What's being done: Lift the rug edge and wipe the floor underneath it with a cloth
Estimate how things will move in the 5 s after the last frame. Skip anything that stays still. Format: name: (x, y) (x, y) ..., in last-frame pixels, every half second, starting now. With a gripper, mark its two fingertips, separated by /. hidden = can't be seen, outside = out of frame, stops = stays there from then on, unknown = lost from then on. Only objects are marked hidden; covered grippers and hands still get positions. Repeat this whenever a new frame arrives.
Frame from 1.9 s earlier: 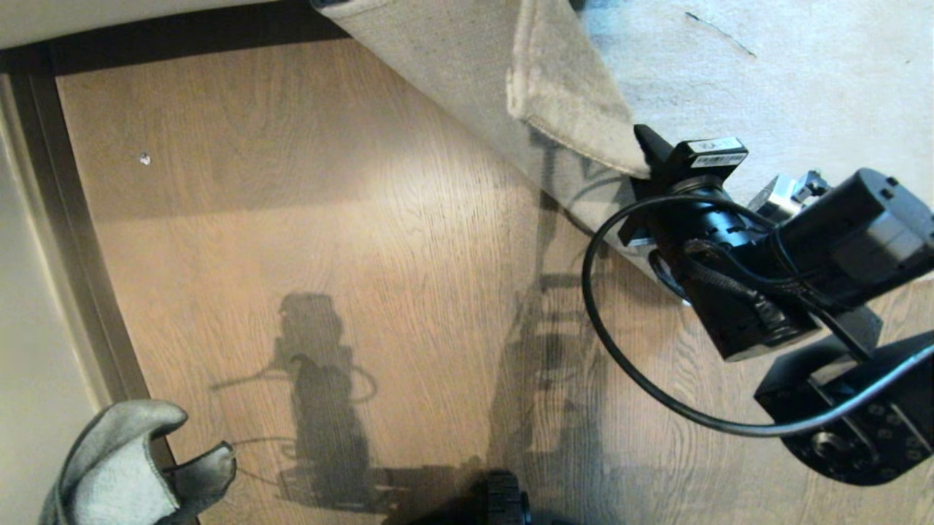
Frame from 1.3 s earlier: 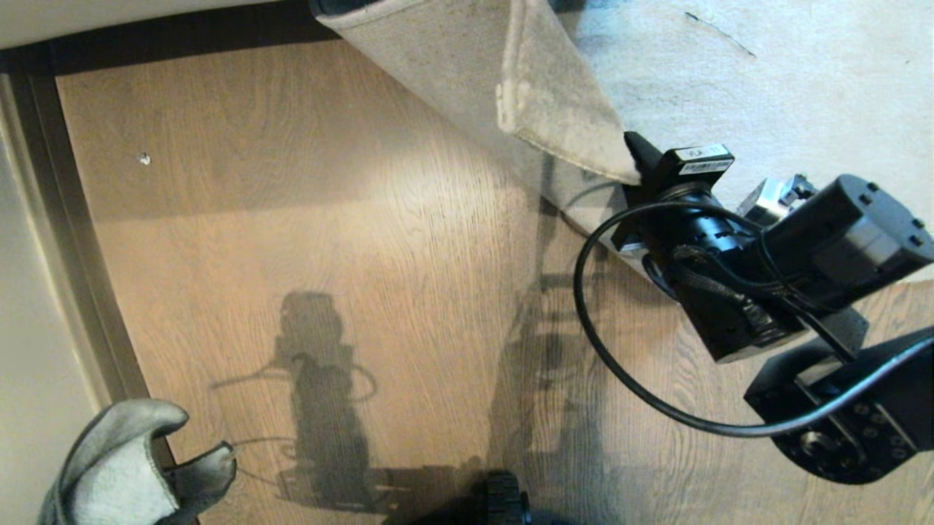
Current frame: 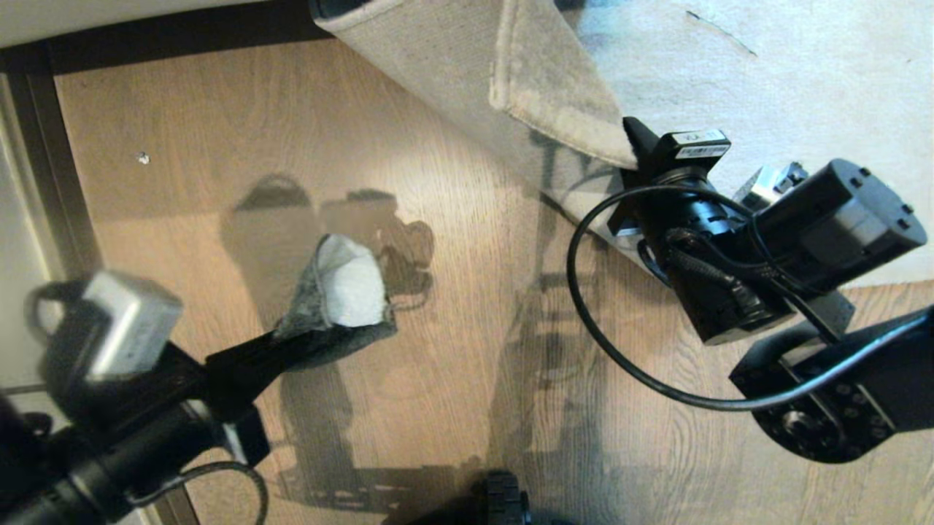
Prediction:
grey cleaning cloth: (336, 302) (470, 228) (478, 255) (453, 253) (377, 227) (375, 257) (393, 270) (417, 261) (442, 251) (416, 259) (382, 271)
robot's left gripper: (310, 331)/(313, 333) (463, 249)/(467, 250) (472, 279)/(475, 279) (425, 265)/(428, 265) (333, 228)/(337, 227) (327, 275)/(330, 275) (411, 300)/(415, 301) (479, 279)/(483, 279) (425, 258)/(428, 258) (337, 262)/(340, 262) (348, 293)/(352, 293)
robot's right gripper: (611, 123)/(606, 134) (605, 123)/(601, 133) (604, 119)/(600, 129) (604, 115)/(600, 125) (600, 118)/(596, 128) (597, 117)/(593, 127) (597, 114)/(593, 124) (595, 112)/(591, 122) (595, 113)/(591, 123) (601, 107)/(597, 118) (602, 107)/(598, 117)

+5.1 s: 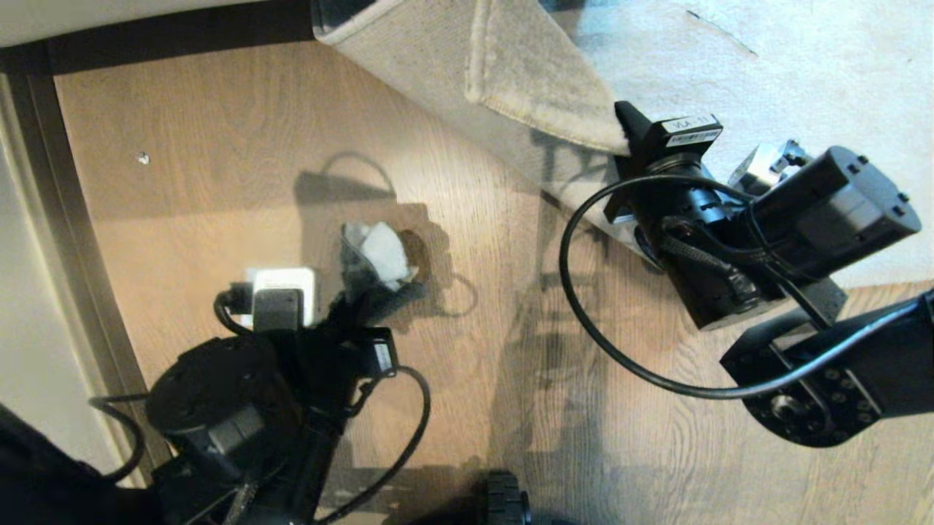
grey cleaning cloth: (378, 273) (449, 273) (481, 273) (436, 266) (362, 270) (322, 296) (370, 318) (406, 299) (379, 261) (352, 224) (380, 227)
robot's left gripper: (360, 299)/(363, 299) (470, 314)/(474, 314) (471, 293)/(474, 293) (401, 263)/(404, 262) (309, 262)/(312, 262) (273, 317)/(277, 316) (339, 364)/(343, 365) (450, 324)/(453, 324) (445, 291)/(448, 290) (344, 235)/(347, 234) (267, 255)/(271, 254)

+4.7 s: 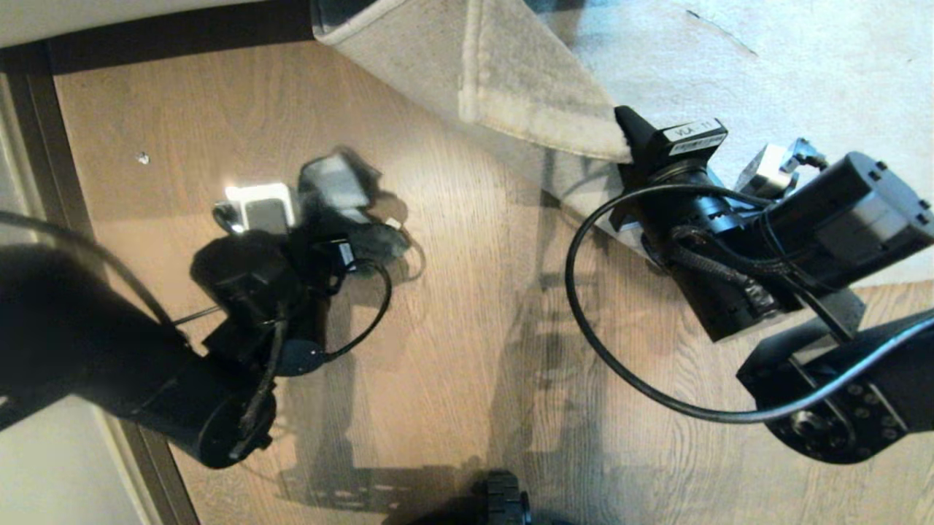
grey cleaning cloth: (343, 211) (399, 235) (454, 259) (504, 280) (462, 254) (407, 232) (328, 245) (253, 300) (219, 300) (209, 369) (245, 443)
robot's left gripper: (311, 223)/(314, 223) (275, 290)/(279, 290) (391, 346)/(395, 347) (499, 311)/(503, 312) (444, 258)/(447, 258) (363, 231)/(367, 231) (279, 260)/(283, 259) (209, 322)/(214, 321) (176, 331)/(181, 330) (160, 399)/(165, 398) (196, 486)/(200, 487)
robot's right gripper: (600, 113)/(596, 124) (607, 104)/(603, 114) (611, 101)/(607, 112) (610, 103)/(606, 114) (605, 109)/(602, 119) (602, 111)/(599, 122) (598, 115)/(595, 125) (591, 128)/(589, 138) stops

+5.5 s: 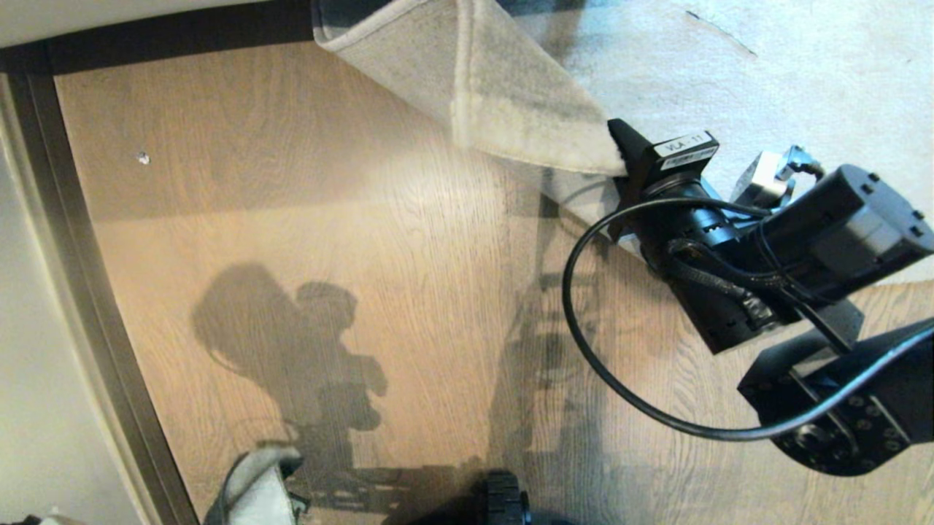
grey cleaning cloth: (257, 497) (251, 499) (244, 491) (231, 487) (216, 485) (201, 483) (183, 481) (165, 480) (133, 472) (112, 465) (111, 465)
robot's right gripper: (595, 129)/(592, 139) (592, 131)/(590, 141) (593, 131)/(590, 140) (592, 134)/(589, 143) (596, 135)/(594, 145) (596, 136)/(594, 146) (597, 134)/(595, 144) (597, 136)/(595, 145) (599, 137)/(596, 147) (600, 138)/(598, 147) (616, 134)/(612, 144)

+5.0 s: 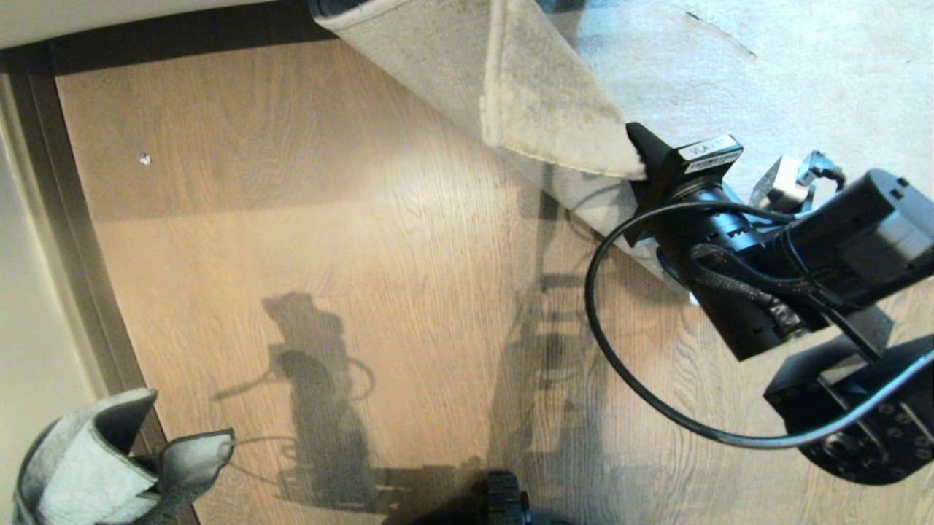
beige and grey rug: (682, 128) (683, 128) (666, 132) (643, 146) (631, 157) stops
robot's right gripper: (616, 134)/(612, 144) (621, 133)/(617, 143) (617, 135)/(605, 177) (558, 179)/(553, 236) (504, 244)/(513, 301) (469, 300)/(495, 347) (479, 339)/(487, 349) (530, 321)/(530, 322) (548, 308)/(549, 309) (525, 295)/(525, 295) (512, 305)/(512, 306)

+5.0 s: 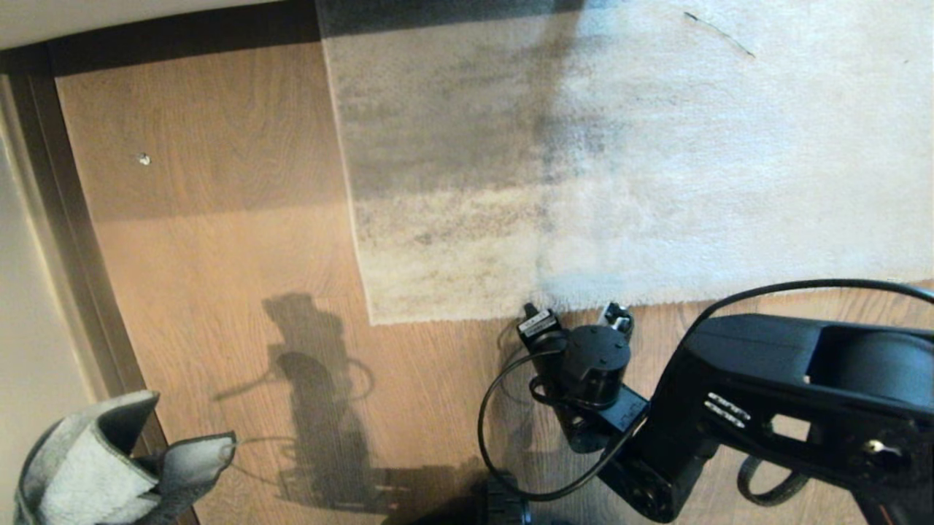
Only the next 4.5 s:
robot's right gripper: (512, 305)/(512, 306) (517, 296)/(517, 297) (574, 257)/(574, 258) (731, 312)/(733, 313) outside outside (926, 499)/(928, 499) outside outside outside

